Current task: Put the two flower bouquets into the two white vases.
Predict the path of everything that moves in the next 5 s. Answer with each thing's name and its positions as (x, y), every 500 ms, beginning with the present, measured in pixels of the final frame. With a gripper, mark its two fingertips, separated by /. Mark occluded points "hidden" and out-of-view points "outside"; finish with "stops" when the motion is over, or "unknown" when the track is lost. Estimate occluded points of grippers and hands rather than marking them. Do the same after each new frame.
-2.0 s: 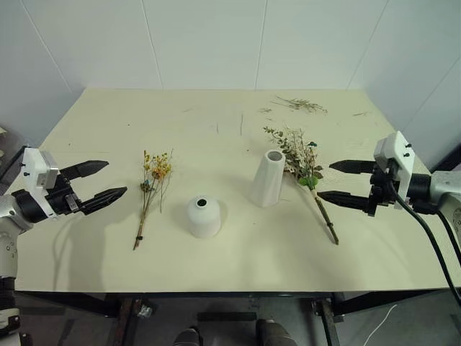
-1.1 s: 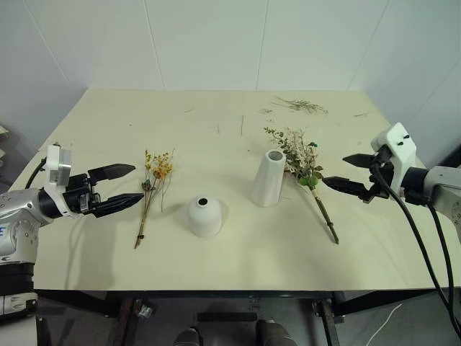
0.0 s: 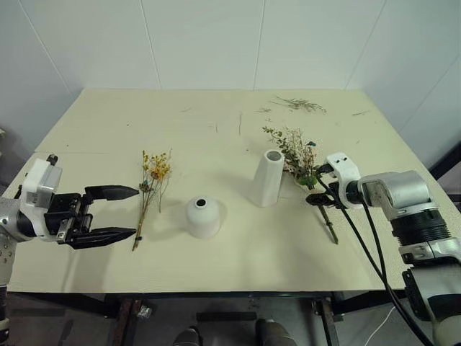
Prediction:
pink and white flower bouquet: (303, 170) (312, 152) (326, 78) (311, 33) (282, 40) (279, 56) (267, 76) (263, 104) (264, 110) (265, 110) (269, 110)
left gripper: (140, 192)/(137, 231) (141, 188)/(138, 228) (142, 176)/(141, 214) (136, 164)/(140, 199) (130, 160)/(135, 195) (124, 156)/(131, 190) (123, 155)/(131, 189) (125, 151)/(133, 185) (126, 146)/(137, 176) (121, 163)/(144, 177) (133, 195)/(158, 202)
right gripper: (315, 172)/(305, 200) (323, 177)/(319, 186) (324, 115)/(320, 119) (300, 68)/(294, 72) (269, 76)/(264, 81) (268, 99)/(263, 103) (265, 109)/(254, 118) (280, 128)/(260, 150) (303, 144)/(289, 175) (297, 176)/(310, 223) (297, 184)/(309, 226)

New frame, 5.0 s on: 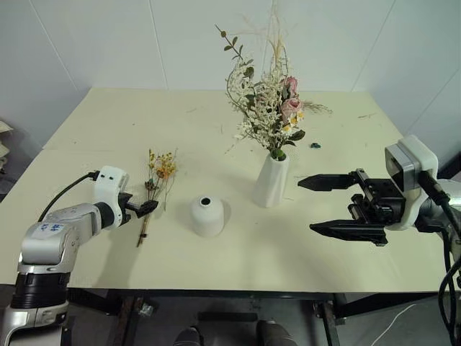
yellow flower bouquet: (156, 188) (157, 188) (157, 188) (156, 177) (147, 123) (137, 69) (150, 68) (174, 91) (181, 99) (188, 107) (194, 117)
left gripper: (133, 195)/(158, 202) (139, 198)/(159, 204) (147, 199)/(161, 207) (155, 195)/(160, 200) (157, 151)/(163, 155) (160, 108)/(165, 111) (181, 117)/(186, 121) (202, 145)/(205, 150) (205, 149)/(207, 154) (205, 158)/(207, 162) (207, 163)/(210, 167)
right gripper: (297, 184)/(309, 226) (296, 183)/(306, 224) (296, 182)/(304, 223) (295, 181)/(303, 221) (296, 179)/(303, 219) (297, 177)/(303, 217) (297, 177)/(305, 222) (294, 178)/(299, 227) (288, 185)/(291, 228) stops

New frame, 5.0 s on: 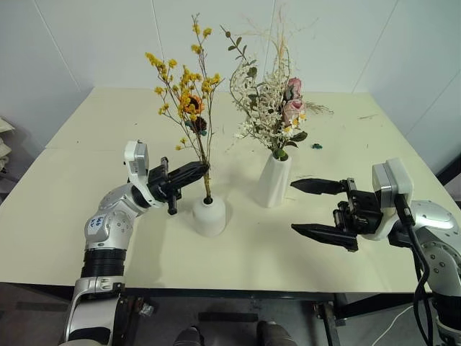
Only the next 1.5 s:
yellow flower bouquet: (194, 117) (200, 131) (206, 143) (226, 182)
left gripper: (207, 163)/(210, 167) (209, 173)/(212, 177) (212, 180)/(214, 184) (203, 166)/(210, 195)

